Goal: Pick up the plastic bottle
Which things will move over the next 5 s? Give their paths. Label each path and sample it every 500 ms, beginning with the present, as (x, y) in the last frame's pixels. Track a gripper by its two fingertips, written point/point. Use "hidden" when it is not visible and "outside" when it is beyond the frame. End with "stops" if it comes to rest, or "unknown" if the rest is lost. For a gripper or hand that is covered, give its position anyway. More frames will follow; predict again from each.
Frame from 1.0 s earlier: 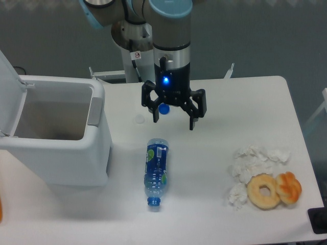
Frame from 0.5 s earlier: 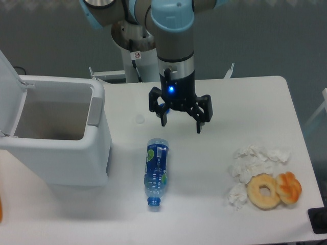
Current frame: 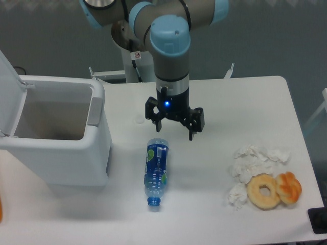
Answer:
blue plastic bottle: (156, 170) (156, 170) (156, 170) (156, 170) (156, 170) (156, 171) (157, 171) (158, 171) (166, 173) (178, 172) (184, 168)
gripper: (191, 137)/(162, 129) (175, 149)/(147, 141) (170, 167)/(142, 161) (170, 178)/(142, 173) (172, 184)/(144, 179) (171, 184)/(144, 178) (171, 183)/(145, 178) (168, 183)/(148, 179) (173, 186)/(153, 182) (189, 185)/(167, 179) (188, 181)/(168, 170)

